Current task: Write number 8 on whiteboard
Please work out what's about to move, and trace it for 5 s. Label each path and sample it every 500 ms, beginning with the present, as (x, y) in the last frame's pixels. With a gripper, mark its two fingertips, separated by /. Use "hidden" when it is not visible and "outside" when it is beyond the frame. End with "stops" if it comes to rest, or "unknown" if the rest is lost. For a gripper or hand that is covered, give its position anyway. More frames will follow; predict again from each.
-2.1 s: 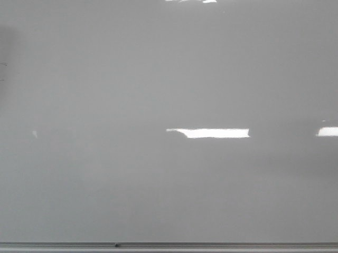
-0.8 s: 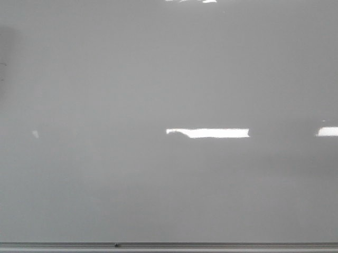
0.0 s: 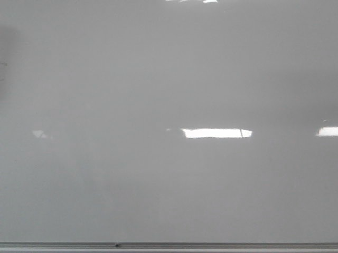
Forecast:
whiteboard marker with red attachment: hidden hidden hidden hidden hidden hidden hidden hidden (46, 28) (107, 59) (170, 91)
robot's left gripper: outside outside outside outside outside outside outside outside (3, 48)/(7, 51) (111, 83)/(112, 88) (137, 118)/(137, 125)
robot's right gripper: outside outside outside outside outside outside outside outside outside (332, 47)/(332, 41) (227, 99)/(229, 82)

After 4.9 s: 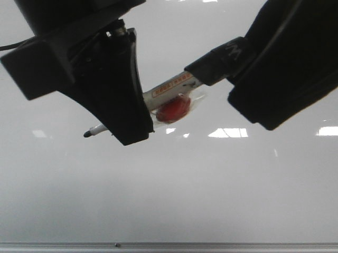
whiteboard marker with red attachment: (170, 91) (170, 90) (170, 90) (244, 66) (274, 36) (288, 5) (236, 10) (227, 25) (218, 40) (216, 33) (217, 19)
robot's left gripper: (138, 118)/(137, 125) (138, 117)/(136, 125) (138, 116)/(136, 124) (93, 46)/(95, 62) outside outside outside outside outside outside outside
robot's right gripper: (241, 94)/(241, 77) (196, 82)/(204, 73) (198, 81)/(203, 76) (251, 59)/(254, 55) outside outside outside (220, 37)/(230, 38) (217, 81)/(227, 80) (227, 31)/(237, 31) (286, 4)/(284, 4)

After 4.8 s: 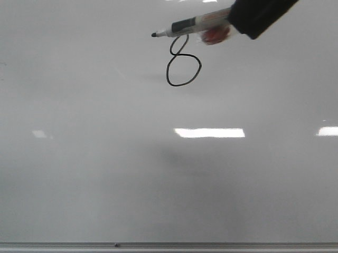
whiteboard marker with red attachment: (209, 23) (230, 14) (234, 13) (228, 16) (62, 1) hidden hidden hidden hidden hidden hidden
robot's left gripper: outside (144, 13)/(147, 20) (207, 31)/(215, 39) (207, 35)/(210, 39) outside/(38, 0) outside outside outside outside outside outside
robot's right gripper: (238, 16)/(245, 15) outside outside outside outside outside outside outside outside outside outside

